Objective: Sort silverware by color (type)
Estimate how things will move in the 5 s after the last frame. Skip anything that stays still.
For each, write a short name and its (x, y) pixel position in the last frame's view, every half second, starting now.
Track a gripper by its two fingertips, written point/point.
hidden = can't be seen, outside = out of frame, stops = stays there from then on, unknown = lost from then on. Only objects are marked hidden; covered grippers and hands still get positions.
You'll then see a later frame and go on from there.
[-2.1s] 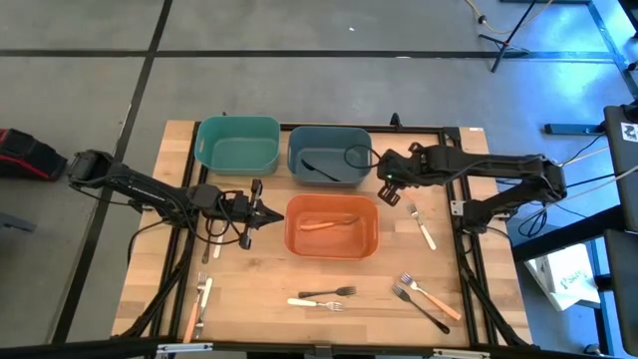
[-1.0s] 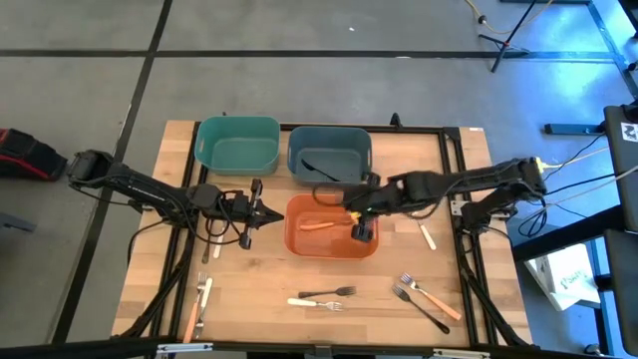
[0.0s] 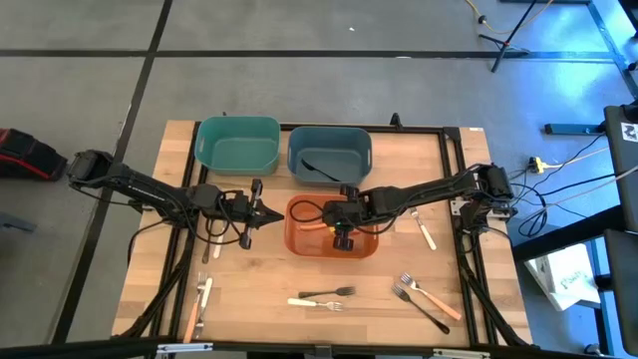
white-handled fork: (422, 226) (422, 226) (422, 226) (422, 226) (422, 226) (422, 226) (421, 224) (420, 217) hidden hidden (319, 207)
robot's left gripper: (284, 217)/(284, 218) (284, 217)/(284, 218) (283, 222)/(283, 222) (284, 218)/(284, 218) (284, 218)/(284, 219) (284, 220)/(284, 220) (284, 220)/(283, 220) (285, 215)/(284, 222) (285, 203)/(285, 218) (285, 201)/(285, 215) (303, 206)/(304, 221)
robot's right gripper: (334, 221)/(334, 221) (338, 228)/(339, 218) (361, 242)/(361, 231) (401, 226)/(406, 218) (417, 225)/(423, 219) (419, 229)/(426, 224) (420, 230)/(422, 228) (417, 217)/(417, 217) (387, 193)/(388, 192) (347, 188)/(348, 187) (317, 210)/(317, 209)

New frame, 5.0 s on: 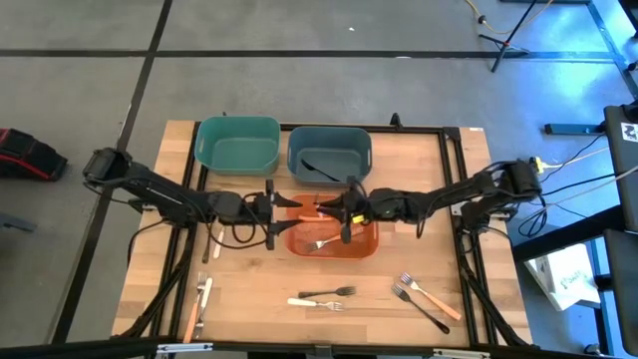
white-handled fork: (319, 207) (311, 214) (304, 219) (303, 218) (287, 202) (261, 159) (248, 145) (242, 155) hidden hidden hidden
robot's left gripper: (303, 206)/(304, 221) (309, 213)/(309, 227) (309, 220)/(309, 222) (308, 224)/(308, 225) (291, 202)/(291, 204) (260, 152)/(261, 153) (249, 143)/(250, 144) (246, 144)/(247, 146) (245, 148)/(245, 149) stops
robot's right gripper: (317, 210)/(317, 209) (307, 219)/(307, 218) (306, 220)/(306, 219) (318, 221)/(318, 211) (345, 247)/(345, 235) (341, 233)/(342, 221) (330, 234)/(331, 222) (327, 239)/(327, 226) stops

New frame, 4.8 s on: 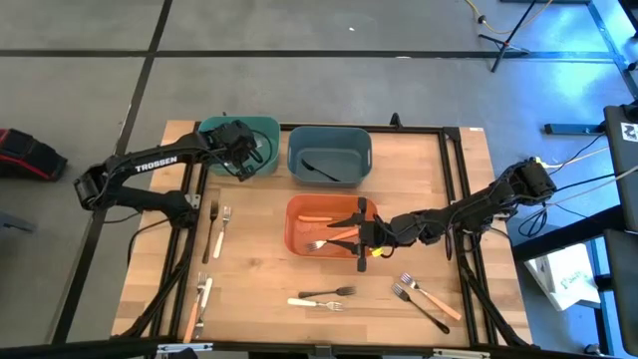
robot's left gripper: (246, 151)/(247, 152) (245, 151)/(246, 152) (242, 152)/(243, 153) (243, 151)/(245, 155) (237, 140)/(242, 148) (250, 167)/(252, 176) (252, 205)/(255, 213) (230, 220)/(236, 227) (221, 224)/(228, 231) (216, 233)/(221, 239) (222, 234)/(223, 235)

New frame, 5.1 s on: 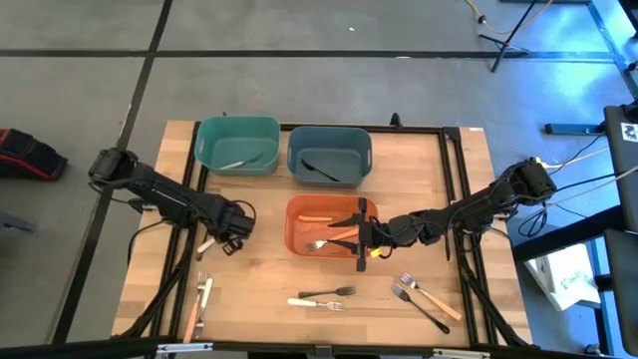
white-handled fork: (218, 234) (229, 227) hidden hidden (239, 153) stops
robot's left gripper: (222, 233)/(224, 236) (242, 227)/(242, 230) (245, 173)/(246, 176) (242, 144)/(243, 146) (244, 143)/(246, 145) (241, 149)/(244, 153) (240, 145)/(246, 154) (228, 187)/(235, 193) (220, 211)/(226, 216) (212, 218)/(216, 223) (209, 218)/(213, 223)

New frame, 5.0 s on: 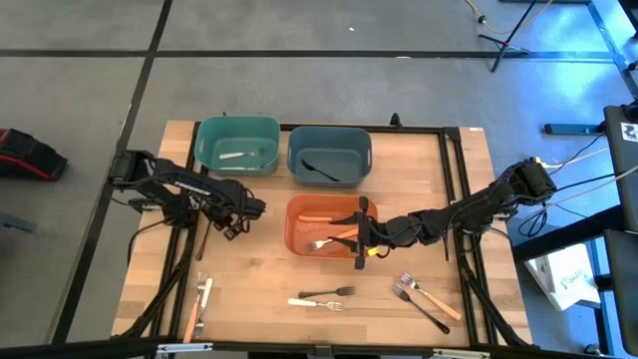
robot's left gripper: (209, 218)/(213, 223) (210, 219)/(214, 224) (210, 219)/(214, 224) (209, 222)/(213, 226) (207, 224)/(210, 227) (206, 223)/(208, 227) (200, 220)/(203, 225) (203, 218)/(203, 218) (219, 220)/(219, 220) (224, 221)/(225, 221) (211, 218)/(217, 227)

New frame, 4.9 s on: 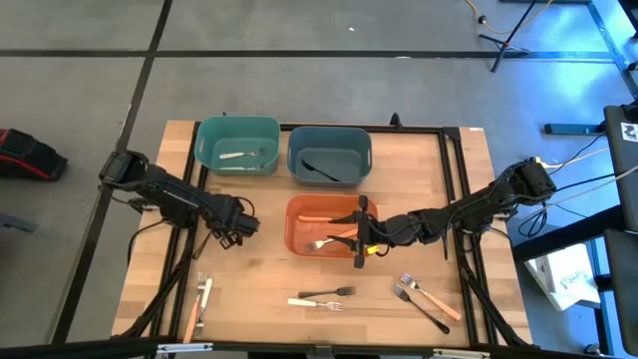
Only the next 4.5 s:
dark metal fork: (210, 233) (213, 233) (215, 233) (222, 231) (231, 229) hidden hidden hidden (290, 204) (293, 180)
robot's left gripper: (212, 220)/(217, 227) (212, 224)/(217, 231) (216, 227)/(216, 228) (229, 225)/(230, 226) (251, 227)/(251, 227) (280, 225)/(280, 226) (289, 222)/(289, 223) (291, 221)/(291, 222) (294, 206)/(294, 207) (297, 178)/(297, 179)
robot's right gripper: (328, 235)/(329, 223) (328, 235)/(329, 223) (328, 235)/(329, 223) (328, 235)/(329, 223) (328, 235)/(329, 223) (335, 225)/(338, 215) (334, 217)/(337, 207) (336, 215)/(338, 205) (337, 195)/(341, 185) (342, 152)/(348, 144)

